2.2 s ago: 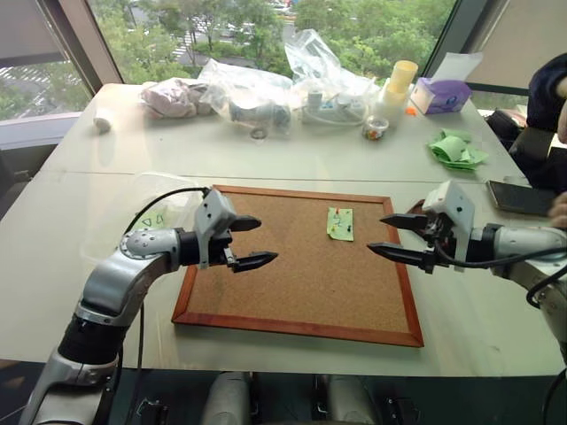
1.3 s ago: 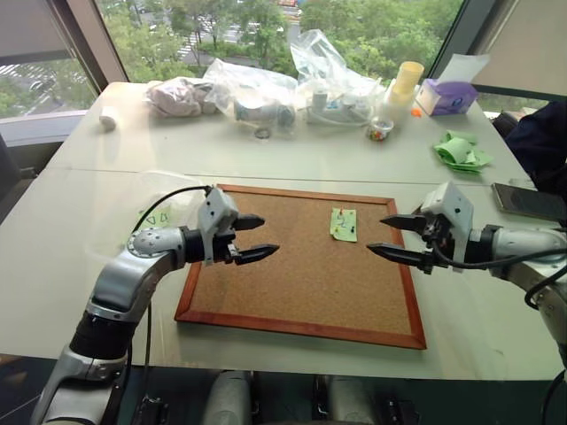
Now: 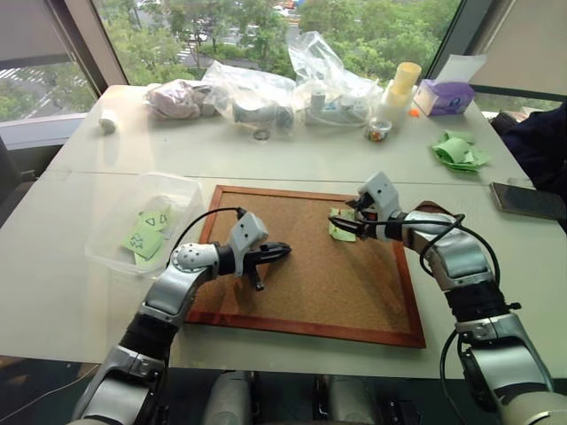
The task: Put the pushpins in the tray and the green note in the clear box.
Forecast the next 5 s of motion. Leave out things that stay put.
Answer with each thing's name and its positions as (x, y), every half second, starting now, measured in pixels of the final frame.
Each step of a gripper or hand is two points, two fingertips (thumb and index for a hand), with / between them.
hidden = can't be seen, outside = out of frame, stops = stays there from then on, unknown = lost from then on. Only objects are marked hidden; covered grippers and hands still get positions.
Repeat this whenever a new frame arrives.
red pushpin: (338, 211) (340, 211) (370, 205) (419, 203) (431, 214) stops
dark blue pushpin: hidden hidden (351, 228) (351, 228) (351, 228) (351, 228) (351, 228) (350, 228) (388, 201) (426, 196) (439, 222)
right gripper: (328, 218)/(346, 203) (334, 213)/(343, 205) (367, 204)/(370, 202) (416, 202)/(419, 200) (425, 219)/(435, 212) (383, 225)/(396, 216) (341, 231)/(358, 220) (340, 232)/(350, 224) (384, 200)/(388, 197) (423, 196)/(426, 194) (436, 223)/(440, 219)
human hand: outside outside outside outside outside outside outside (561, 197)/(552, 205) (562, 198)/(555, 205) (561, 197)/(554, 204) (552, 196)/(539, 202)

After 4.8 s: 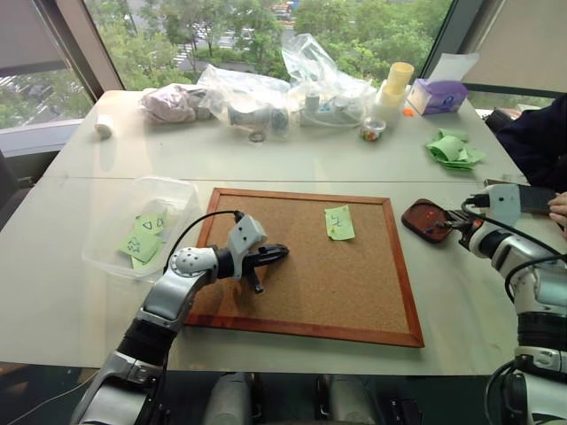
yellow pushpin: (332, 230) (330, 231) (330, 231) (330, 231) (330, 231) (330, 230) (329, 228) (323, 230) (323, 228) (340, 221) (422, 199)
green note: (339, 223) (338, 223) (338, 223) (338, 223) (338, 223) (336, 221) (335, 219) (329, 220) (329, 218) (325, 216) (311, 212)
left gripper: (290, 251)/(287, 248) (288, 251)/(285, 248) (288, 251)/(285, 248) (290, 251)/(287, 248) (289, 251)/(286, 248) (289, 240)/(280, 230) (289, 228)/(273, 211) (307, 197)/(287, 193) (327, 204)/(319, 202) (323, 208)/(321, 206) (309, 200)/(307, 198)
right gripper: (437, 222)/(440, 220) (435, 223)/(440, 219) (423, 189)/(444, 186) (335, 224)/(350, 212) (322, 234)/(336, 222) (323, 232)/(332, 223) (324, 230)/(328, 224) (320, 231)/(322, 228) (319, 229)/(321, 225) (336, 222)/(339, 219) (419, 199)/(422, 196)
human hand: (556, 195)/(548, 203) (547, 197)/(524, 202) (552, 197)/(528, 202) (555, 198)/(541, 203) (546, 197)/(529, 199) outside outside outside outside outside outside

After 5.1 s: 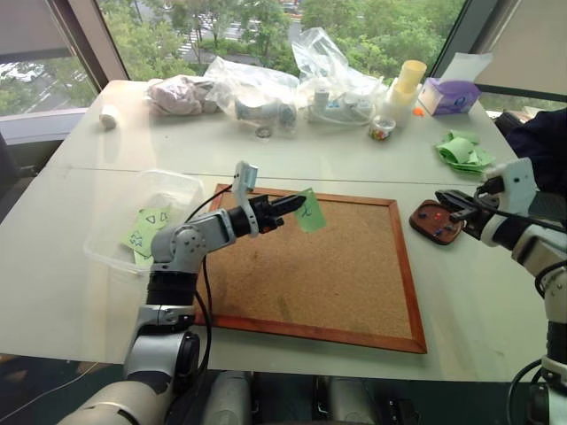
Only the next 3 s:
yellow pushpin: (439, 195) hidden hidden hidden hidden hidden (447, 216)
green note: (308, 211) (302, 209) (297, 208) (291, 208) (225, 174) (159, 213) (153, 229)
left gripper: (307, 198)/(304, 197) (300, 196)/(297, 195) (295, 196)/(293, 194) (291, 196)/(288, 194) (227, 161)/(223, 158) (175, 196)/(164, 188) (240, 208)/(215, 185)
right gripper: (435, 194)/(439, 191) (429, 202)/(440, 197) (412, 199)/(433, 189) (396, 197)/(425, 182) (327, 238)/(340, 206) (325, 248)/(335, 215) (346, 251)/(357, 220)

